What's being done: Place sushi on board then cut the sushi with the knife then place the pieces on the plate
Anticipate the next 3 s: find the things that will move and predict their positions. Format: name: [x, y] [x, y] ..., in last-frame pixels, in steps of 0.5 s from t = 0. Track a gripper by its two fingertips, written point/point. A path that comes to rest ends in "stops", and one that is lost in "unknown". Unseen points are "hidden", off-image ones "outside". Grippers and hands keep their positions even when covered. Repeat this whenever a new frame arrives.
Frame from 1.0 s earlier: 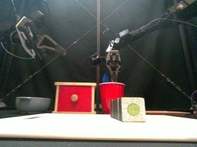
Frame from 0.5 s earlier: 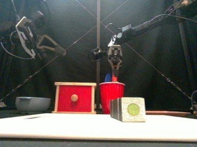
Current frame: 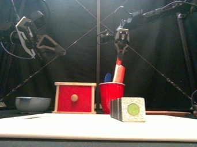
red plastic knife: [119, 72] [118, 48] [119, 36] [123, 39] [121, 47] [119, 51] [118, 55]
left gripper: [66, 52]/[64, 55] [65, 43]/[63, 46] [65, 39]/[63, 42] [67, 37]/[66, 40] [73, 42]/[72, 45] [83, 52]/[82, 57] [93, 62]/[92, 69]
right gripper: [120, 60]/[119, 60] [125, 37]/[123, 37] [132, 29]/[130, 28] [138, 33]/[136, 32] [138, 41]/[138, 42] [136, 43]/[136, 45] [134, 46]/[134, 48]

